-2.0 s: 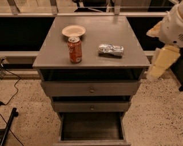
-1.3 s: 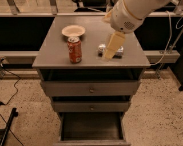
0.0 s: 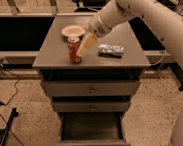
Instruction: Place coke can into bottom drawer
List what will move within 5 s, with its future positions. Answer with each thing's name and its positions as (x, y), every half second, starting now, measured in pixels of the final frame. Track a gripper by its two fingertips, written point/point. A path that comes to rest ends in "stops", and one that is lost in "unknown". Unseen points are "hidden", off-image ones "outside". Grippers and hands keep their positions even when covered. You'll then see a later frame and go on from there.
red coke can: (75, 50) (75, 50) (74, 50) (73, 51) (87, 63) (101, 78) (101, 88) (101, 97) (96, 111) (91, 123) (90, 128)
robot gripper with yellow fingers: (79, 55)/(83, 28) (73, 52)/(76, 32) (69, 51)/(72, 36) (68, 51)/(70, 36) (82, 66)/(84, 48) (95, 83)/(97, 63) (96, 93)/(97, 74) (97, 103)/(97, 85) (93, 116)/(93, 100) (88, 128)/(88, 113) (86, 134)/(86, 118)

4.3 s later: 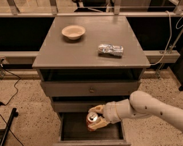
red coke can: (92, 122) (90, 127) (94, 127) (101, 126) (105, 125) (103, 126) (102, 129) (100, 128) (99, 127) stops
robot gripper with yellow fingers: (89, 126)/(89, 111) (87, 132)/(87, 116) (91, 133)/(92, 118) (97, 131)/(100, 118) (101, 129)/(104, 117) (99, 130)/(103, 119) (98, 131)/(102, 121) (97, 130)/(100, 121) (95, 129)/(99, 121) (95, 133)/(101, 118) (95, 138)/(103, 116)

